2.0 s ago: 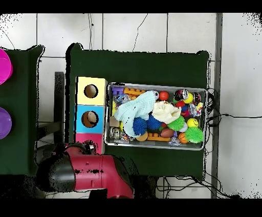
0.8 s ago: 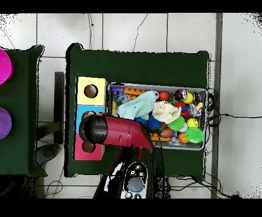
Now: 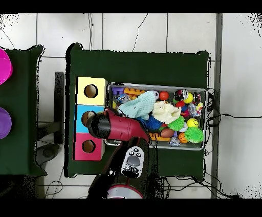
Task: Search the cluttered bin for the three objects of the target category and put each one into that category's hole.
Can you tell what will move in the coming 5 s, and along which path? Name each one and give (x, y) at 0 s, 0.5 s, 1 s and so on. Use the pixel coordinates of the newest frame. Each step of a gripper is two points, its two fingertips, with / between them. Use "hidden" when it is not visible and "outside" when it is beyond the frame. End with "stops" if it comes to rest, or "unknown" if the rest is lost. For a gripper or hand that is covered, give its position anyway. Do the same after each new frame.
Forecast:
light blue cloth: (134, 111) (134, 111) (135, 110) (136, 109) (138, 108) (139, 107) (142, 106) (150, 104) (156, 103) (158, 101) (156, 99)
blue toy in plastic wrap: (122, 99) (122, 99) (122, 99) (121, 99) (119, 97) (121, 97) (123, 96) (120, 94) stops
gripper: (116, 110)/(124, 113) (123, 111)/(130, 114) (124, 110)/(131, 113) (121, 106)/(128, 109) (123, 102)/(124, 102) (124, 102)/(124, 102) (131, 102)/(131, 102) (162, 102)/(162, 102) (172, 95)/(172, 95) (165, 88)/(165, 88) (161, 85)/(162, 86)

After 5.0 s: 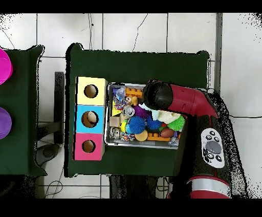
gripper: (161, 85)/(162, 86) (157, 84)/(165, 87) (153, 86)/(161, 88) (128, 95)/(136, 97) (118, 97)/(126, 100) (121, 94)/(129, 96) (120, 94)/(127, 96) (116, 94)/(123, 96) (115, 94)/(123, 96) (115, 96)/(122, 99) (110, 101)/(118, 104)

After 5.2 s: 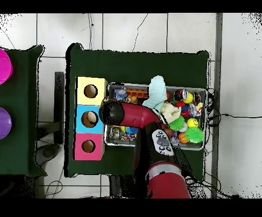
gripper: (109, 101)/(117, 104) (109, 101)/(117, 104) (110, 100)/(118, 103) (112, 98)/(120, 101) (109, 107)/(117, 109) (115, 112)/(122, 115) (129, 113)/(136, 116) (132, 111)/(139, 115) (128, 108)/(135, 112) (124, 107)/(130, 111) (123, 106)/(130, 110)

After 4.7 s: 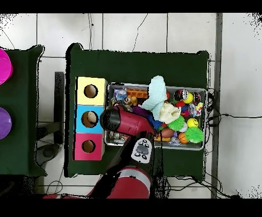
gripper: (123, 106)/(130, 110) (123, 106)/(130, 110) (125, 105)/(128, 106) (124, 101)/(124, 101) (124, 101)/(124, 101) (125, 101)/(125, 101) (124, 101)/(130, 105) (124, 101)/(130, 105) (123, 100)/(129, 104) (124, 100)/(130, 103) (124, 100)/(131, 102)

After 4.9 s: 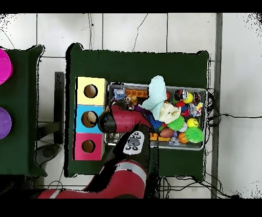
gripper: (124, 100)/(131, 102) (124, 100)/(131, 101) (123, 100)/(130, 101) (120, 98)/(127, 101) (116, 97)/(122, 101) (117, 97)/(123, 102) (117, 97)/(123, 102) (117, 97)/(123, 101) (117, 98)/(123, 102) (116, 98)/(123, 102) (114, 98)/(120, 102)

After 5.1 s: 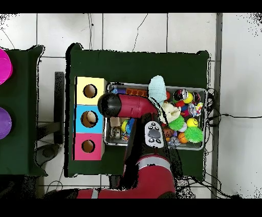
blue toy in plastic wrap: (115, 92) (114, 90) (112, 87) (113, 88) (113, 88) (117, 89) (117, 92) stops
gripper: (113, 98)/(120, 102) (113, 95)/(119, 99) (112, 94)/(119, 97) (113, 95)/(120, 98) (114, 95)/(121, 98) (126, 93)/(132, 97) (139, 92)/(146, 96) (134, 95)/(141, 98) (122, 93)/(129, 96) stops

